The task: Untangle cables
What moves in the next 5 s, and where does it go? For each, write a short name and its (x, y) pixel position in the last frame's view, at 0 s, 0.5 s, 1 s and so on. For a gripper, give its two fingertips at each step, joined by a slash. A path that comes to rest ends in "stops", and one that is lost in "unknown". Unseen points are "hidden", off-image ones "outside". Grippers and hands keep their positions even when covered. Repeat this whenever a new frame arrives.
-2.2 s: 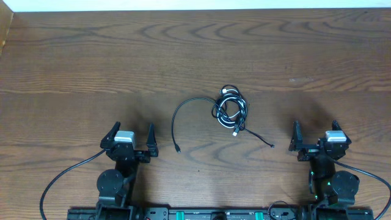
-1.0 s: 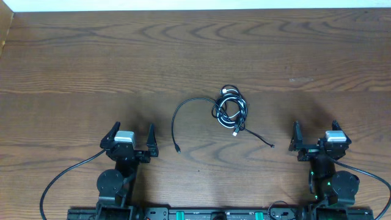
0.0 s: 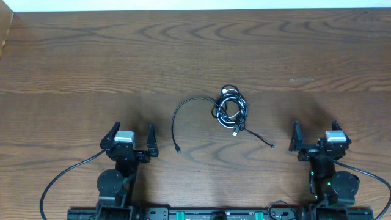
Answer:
robot's left gripper: (119, 124)/(152, 127) (119, 124)/(152, 127) (119, 124)/(152, 127) (130, 120)/(161, 128) (136, 112)/(168, 125) (154, 96)/(183, 113) (170, 92)/(199, 106) (198, 92)/(223, 101) (223, 104)/(243, 96) (233, 115)/(249, 100) (236, 107)/(246, 95)

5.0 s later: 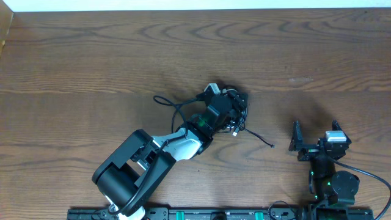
black cable: (222, 109) (225, 108) (227, 108) (235, 105) (243, 100) (220, 109) (201, 137) (208, 140) (213, 139) (213, 139) (213, 133)
white cable: (232, 111) (233, 110) (235, 109) (242, 106) (250, 101) (225, 110) (203, 137) (212, 136) (218, 133) (218, 133) (218, 128)
robot's left gripper: (236, 107)/(246, 95) (237, 106)/(247, 94) (235, 101)/(245, 89) (247, 101)/(256, 92) (260, 91)/(261, 91) (234, 94)/(235, 93) (202, 129)/(203, 128) (218, 110)/(227, 83) (186, 108)/(213, 120) (192, 115)/(215, 132) (198, 117)/(218, 131)

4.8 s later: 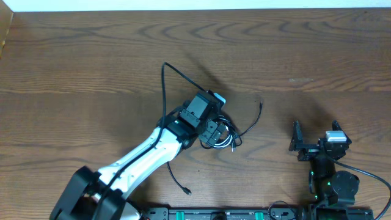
black cable: (213, 139) (213, 125) (218, 106) (220, 119) (222, 119) (228, 115) (238, 123) (236, 125) (234, 128) (237, 126) (247, 122)
white cable: (218, 133) (217, 120) (221, 107) (225, 118) (227, 119) (232, 112) (243, 119) (239, 122) (235, 125) (240, 123) (251, 121)
robot's left gripper: (197, 112)/(220, 129) (202, 118)/(203, 119) (202, 104)/(204, 104) (207, 113)/(209, 113) (211, 114)/(213, 114) (216, 115)/(217, 114) (237, 135)/(238, 134) (245, 146)/(246, 145) (222, 133)/(224, 130) (223, 130)/(225, 129) (236, 120)/(238, 120)
robot's right gripper: (296, 122)/(331, 122) (296, 122)/(331, 122) (296, 122)/(331, 122) (296, 122)/(331, 122) (282, 126)/(310, 121) (273, 135)/(274, 134) (260, 149)/(263, 142) (260, 147)/(260, 147) (263, 154)/(263, 154) (259, 146)/(259, 145) (265, 138)/(263, 142)

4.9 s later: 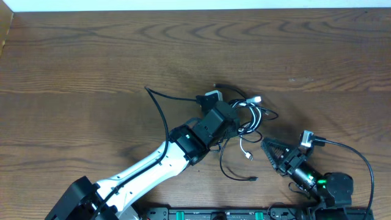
black cable: (244, 121) (259, 128) (256, 126) (249, 122) (249, 121) (249, 120) (254, 123) (262, 125) (263, 116) (258, 112) (258, 110)
white cable: (249, 119) (263, 126) (260, 125) (252, 121) (252, 120) (251, 119) (255, 122) (263, 124) (264, 116) (260, 112) (261, 110)
robot's left gripper: (233, 120)/(234, 120) (250, 128)/(252, 128) (252, 125)/(254, 125) (239, 126)/(241, 126) (209, 104)/(210, 103) (226, 115)/(227, 114) (249, 128)/(250, 129) (253, 118)/(255, 119) (254, 117)/(256, 117) (250, 111)/(252, 111) (248, 110)/(250, 111)
robot's right gripper: (264, 139)/(262, 143) (268, 135)/(265, 140) (268, 135)/(268, 136) (267, 135)/(267, 135) (267, 136)/(267, 137) (266, 130)/(265, 135) (272, 129)/(272, 132) (281, 126)/(282, 134) (271, 126)/(273, 133) (269, 128)/(271, 134) (266, 130)/(267, 135)

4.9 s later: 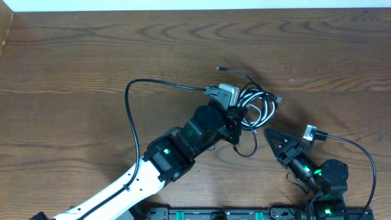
black cable: (254, 109) (274, 112) (255, 103) (243, 98) (240, 98) (240, 101) (245, 105) (255, 110) (253, 115) (233, 108) (228, 103)
white cable: (257, 109) (277, 111) (257, 100) (244, 94) (241, 94) (241, 98) (245, 102) (255, 108) (251, 110) (224, 103) (198, 95)
robot's left gripper: (246, 107)/(248, 108) (265, 109)/(267, 110) (242, 91)/(244, 91) (233, 94)/(235, 94) (228, 94)/(230, 94) (229, 98)/(231, 98) (236, 101)/(237, 102) (248, 110)/(250, 110) (247, 114)/(249, 114) (213, 107)/(215, 106) (190, 100)/(191, 100)
robot's right gripper: (265, 130)/(267, 135) (267, 136)/(268, 137) (266, 134)/(267, 140) (261, 134)/(262, 135) (259, 136)/(260, 138) (259, 139)/(260, 136) (256, 140)/(258, 138) (253, 140)/(255, 139) (256, 137)/(256, 137) (269, 124)/(269, 124) (320, 104)/(320, 104)

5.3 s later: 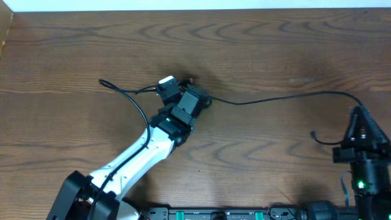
black cable: (232, 103) (227, 96) (216, 86) (210, 68) (198, 68) (181, 96) (194, 101) (206, 102) (217, 104) (230, 108) (237, 104)
white cable: (185, 92) hidden hidden (152, 62) (136, 55) (108, 75) (149, 86) (184, 90) (201, 96) (219, 102) (229, 100)
robot's left gripper: (177, 100)/(179, 99) (150, 93)/(151, 92) (146, 83)/(147, 81) (159, 64)/(160, 63) (111, 66)/(112, 64) (88, 90)/(89, 89) (144, 86)/(145, 86) (172, 86)/(173, 86) (191, 93)/(191, 94) (212, 100)/(213, 101) (202, 89)/(210, 93)
robot's right gripper: (359, 107)/(359, 107) outside outside (362, 153)/(362, 153) (356, 156)/(356, 156) (346, 136)/(346, 136) (301, 102)/(315, 114) (260, 112)/(274, 112) (237, 116)/(248, 111) (229, 113)/(238, 107) (239, 104)/(239, 104)

